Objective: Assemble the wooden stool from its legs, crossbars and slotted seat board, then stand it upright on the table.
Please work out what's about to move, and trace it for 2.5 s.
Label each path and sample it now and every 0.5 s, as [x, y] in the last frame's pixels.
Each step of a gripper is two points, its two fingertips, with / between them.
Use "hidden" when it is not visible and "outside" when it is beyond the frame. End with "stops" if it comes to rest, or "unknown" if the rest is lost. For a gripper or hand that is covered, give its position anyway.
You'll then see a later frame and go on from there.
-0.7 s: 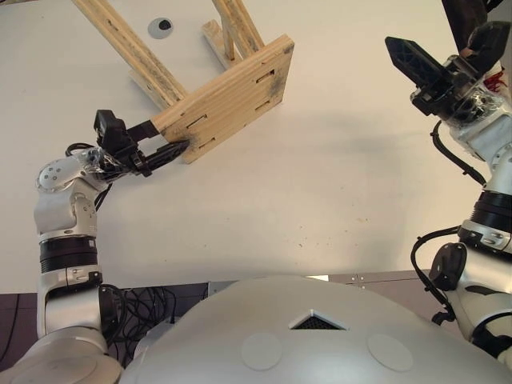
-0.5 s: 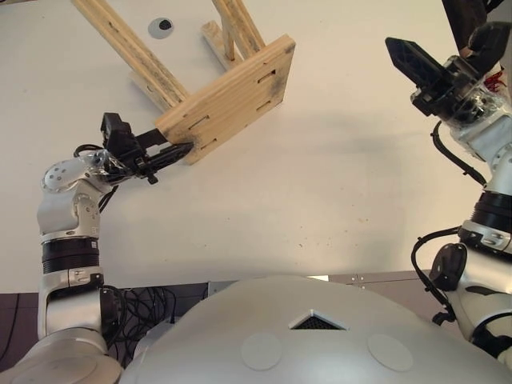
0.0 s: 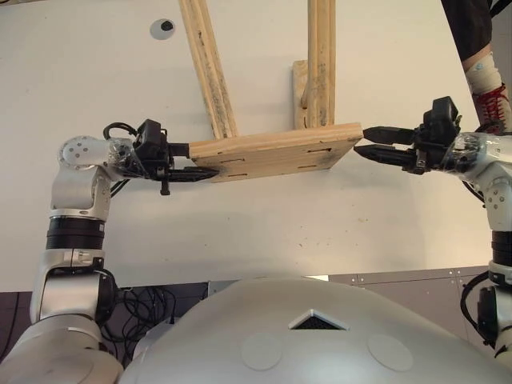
wooden stool: [268, 104] [277, 100] [288, 37] [267, 17] [227, 24] [186, 32]
left gripper: [219, 172]/[216, 152] [218, 153]/[214, 134] outside outside outside [9, 193]/[36, 166]
right gripper: [354, 148]/[362, 132] [342, 145]/[346, 128] outside outside outside [238, 20]/[276, 10]

